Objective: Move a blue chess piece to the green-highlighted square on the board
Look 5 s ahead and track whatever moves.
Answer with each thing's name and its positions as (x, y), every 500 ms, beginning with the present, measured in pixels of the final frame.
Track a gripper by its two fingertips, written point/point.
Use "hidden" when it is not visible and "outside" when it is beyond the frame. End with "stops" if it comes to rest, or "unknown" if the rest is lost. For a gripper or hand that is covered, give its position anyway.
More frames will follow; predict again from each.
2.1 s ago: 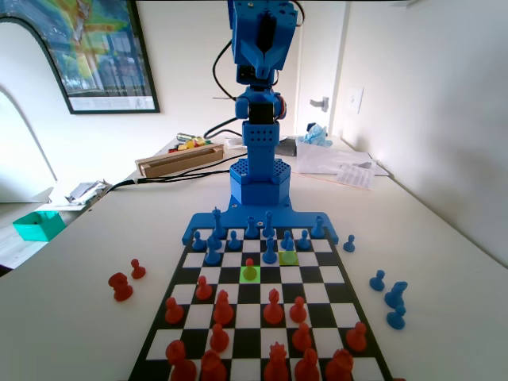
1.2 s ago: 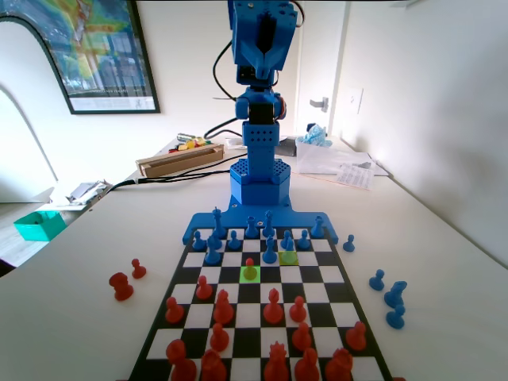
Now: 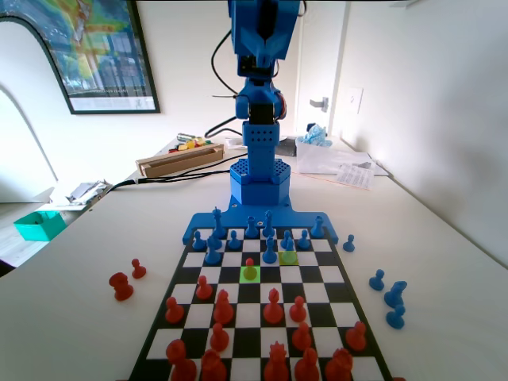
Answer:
gripper: (258, 83)/(258, 83) (229, 101)/(229, 101) (195, 180)/(195, 180) (214, 234)/(214, 234) (239, 257)/(242, 257) (239, 267)/(250, 267) (243, 276)/(255, 277) (244, 277)/(255, 277) (244, 283)/(255, 283) (244, 286)/(255, 286) (244, 287)/(255, 287)

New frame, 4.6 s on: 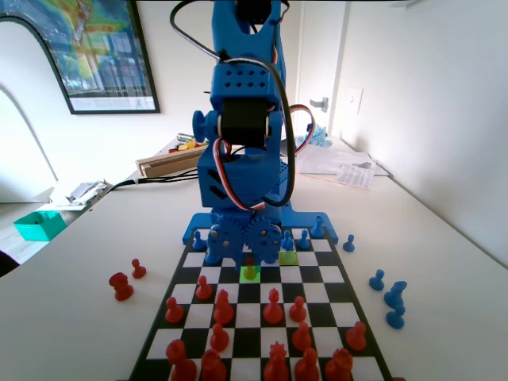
red pawn: (250, 269) (250, 269) (250, 269) (250, 269) (248, 267) (224, 254) (178, 243) (155, 255) (148, 269) (146, 275) (146, 277)
gripper: (244, 287)/(255, 287) (244, 287)/(254, 287) (244, 285)/(254, 285) (244, 285)/(247, 285) (244, 283)/(246, 283) (226, 266)/(227, 266) (168, 247)/(169, 247) (154, 264)/(155, 265) (144, 278)/(145, 278) (142, 284)/(145, 285) (155, 272)/(161, 274)

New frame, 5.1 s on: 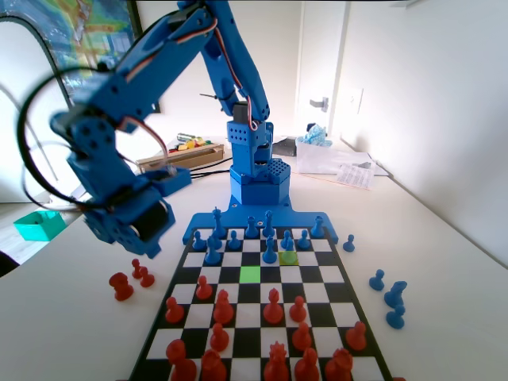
gripper: (153, 266)/(159, 268) (158, 257)/(165, 259) (212, 255)/(221, 257) (249, 251)/(258, 252) (260, 252)/(269, 252) (276, 252)/(284, 253) (282, 256)/(289, 256) (289, 257)/(297, 257) (286, 255)/(293, 255) stops

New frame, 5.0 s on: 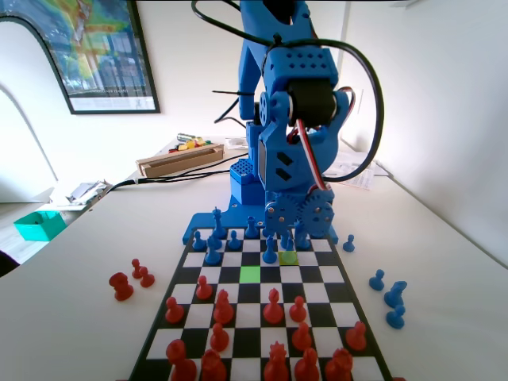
blue chess piece: (289, 252) (289, 252) (289, 252) (289, 252) (289, 253) (286, 254) (275, 260) (271, 264) (268, 274) (264, 278) (253, 272)
gripper: (284, 257)/(292, 257) (285, 259)/(293, 260) (285, 260)/(292, 260) (283, 259)/(289, 260) (283, 259)/(284, 259) (282, 262)/(284, 262) (269, 267)/(270, 267) (265, 271)/(266, 271) (266, 281)/(267, 281) (262, 287)/(263, 287) (243, 274)/(245, 274)

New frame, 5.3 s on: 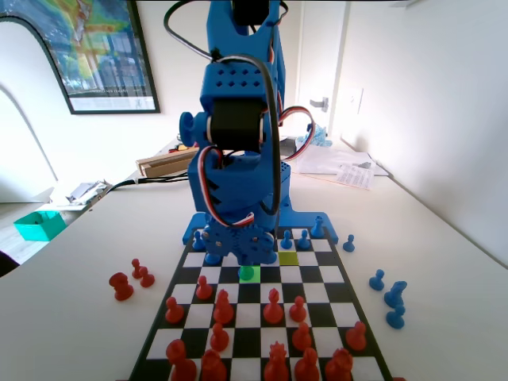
gripper: (242, 275)/(244, 275) (250, 275)/(251, 275) (251, 275)/(252, 276) (247, 273)/(248, 273) (247, 275)/(255, 276) (240, 272)/(254, 274) (234, 215)/(239, 215) (246, 118)/(246, 118) (262, 87)/(262, 87) (264, 104)/(264, 104) (259, 95)/(259, 95)

